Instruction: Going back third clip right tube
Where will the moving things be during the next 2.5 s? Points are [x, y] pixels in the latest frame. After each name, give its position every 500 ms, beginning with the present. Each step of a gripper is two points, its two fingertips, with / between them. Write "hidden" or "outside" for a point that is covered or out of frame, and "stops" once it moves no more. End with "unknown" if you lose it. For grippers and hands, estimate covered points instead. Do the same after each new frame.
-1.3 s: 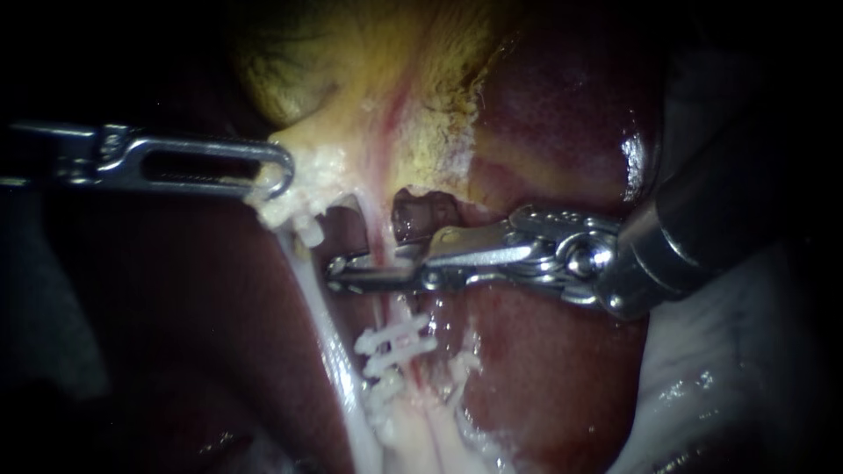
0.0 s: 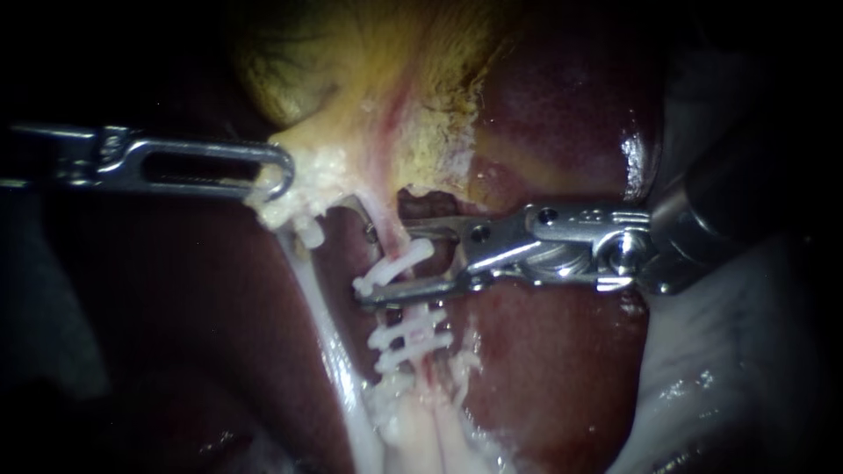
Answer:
left gripper: [294, 170]/[286, 183] [293, 171]/[285, 184] [291, 172]/[283, 185] [290, 173]/[282, 186] [291, 174]/[283, 187] [329, 189]/[320, 204]
right gripper: [369, 232]/[360, 303] [395, 230]/[388, 303] [419, 223]/[413, 298] [447, 213]/[443, 289] [479, 209]/[481, 288] [502, 202]/[506, 285]

